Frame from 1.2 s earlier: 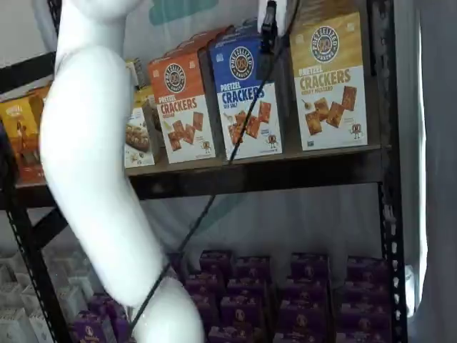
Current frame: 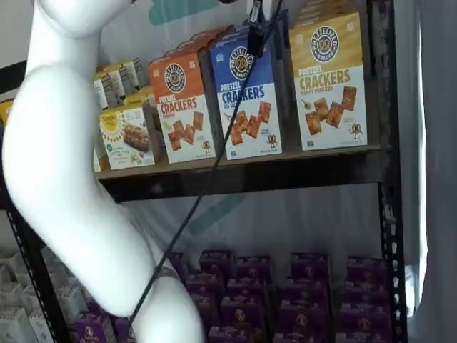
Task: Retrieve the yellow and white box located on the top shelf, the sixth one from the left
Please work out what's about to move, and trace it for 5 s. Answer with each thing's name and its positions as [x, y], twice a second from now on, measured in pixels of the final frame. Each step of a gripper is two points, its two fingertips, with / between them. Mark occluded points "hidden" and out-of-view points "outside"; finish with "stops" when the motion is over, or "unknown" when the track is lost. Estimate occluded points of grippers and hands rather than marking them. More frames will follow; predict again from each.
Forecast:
white gripper with black fingers: [254, 56]/[261, 51] [276, 48]/[280, 46] [289, 47]/[292, 45] [297, 50]/[300, 48] [306, 53]/[308, 50] [306, 56]/[309, 52] [307, 58]/[310, 54] [308, 59]/[310, 55] stops

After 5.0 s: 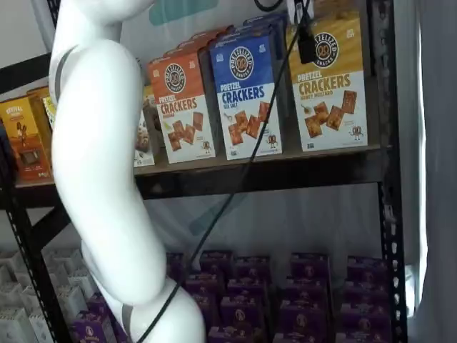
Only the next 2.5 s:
yellow and white pretzel crackers box: [328, 85] [327, 81] [326, 78] [308, 91] [290, 104] [279, 111]
white gripper with black fingers: [308, 61]/[310, 58] [308, 59]/[309, 56] [307, 56]/[308, 52] [287, 67]/[289, 63] [267, 78]/[270, 74] [255, 85]/[258, 80]

